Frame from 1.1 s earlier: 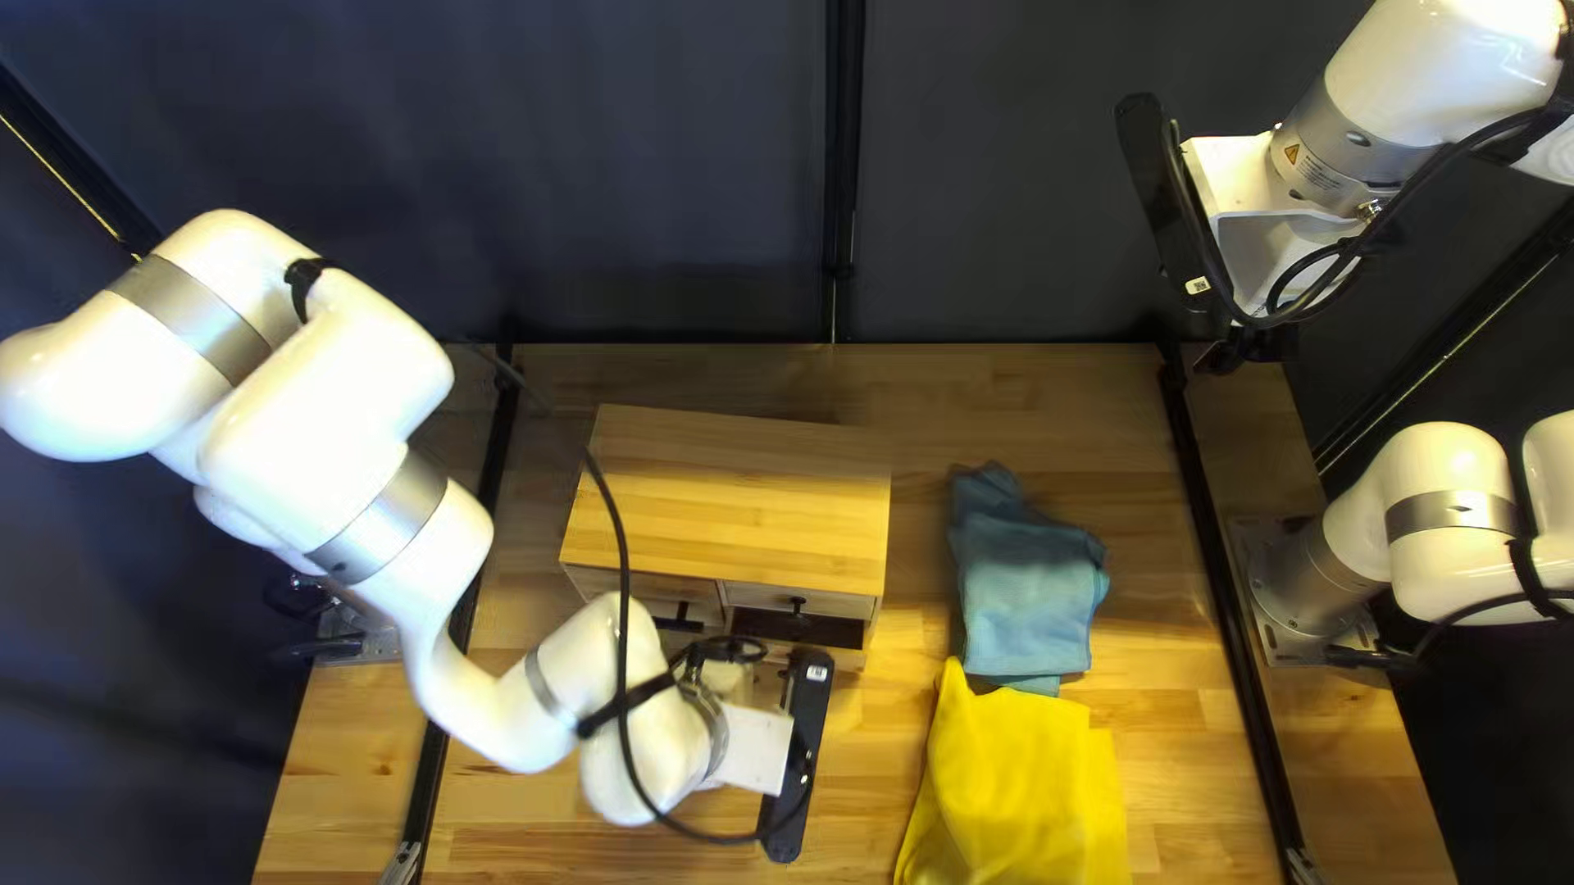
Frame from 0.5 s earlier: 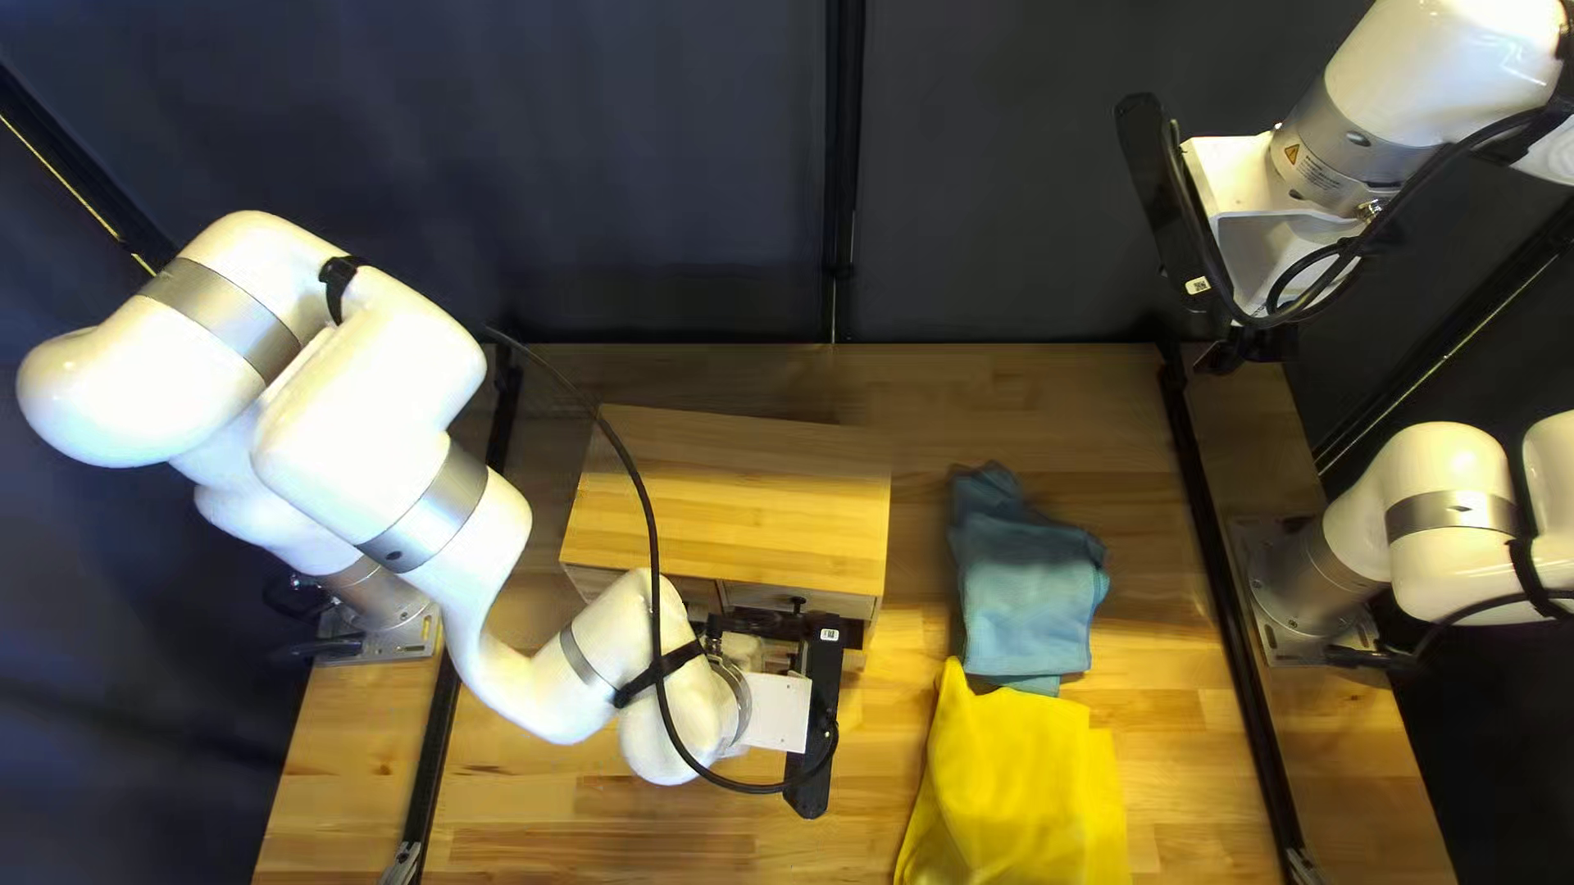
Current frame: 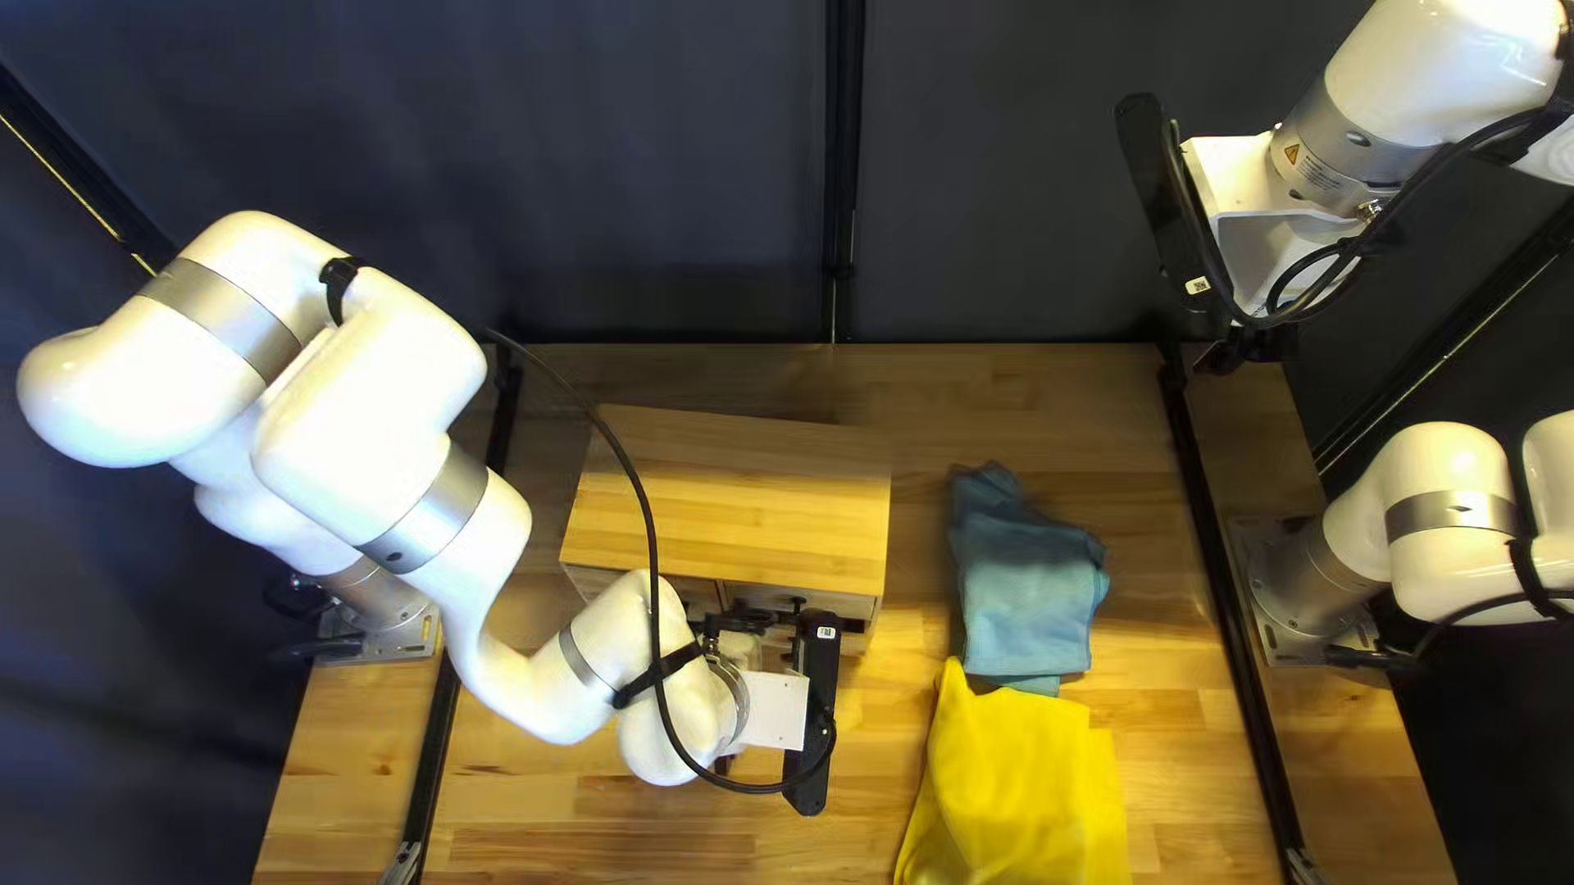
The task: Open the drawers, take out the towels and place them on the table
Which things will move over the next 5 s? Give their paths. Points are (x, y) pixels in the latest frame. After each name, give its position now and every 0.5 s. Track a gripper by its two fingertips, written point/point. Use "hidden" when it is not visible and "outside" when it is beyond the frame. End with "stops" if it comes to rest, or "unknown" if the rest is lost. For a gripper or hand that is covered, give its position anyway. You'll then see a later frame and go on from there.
left gripper: (748, 664)/(750, 649) (738, 691)/(741, 676) (757, 670)/(760, 656) (761, 652)/(764, 638) (745, 663)/(747, 648) (703, 714)/(705, 699) (667, 698)/(670, 683) (637, 576)/(639, 561) (579, 489)/(581, 474) (541, 472)/(544, 457) (541, 472)/(544, 457)

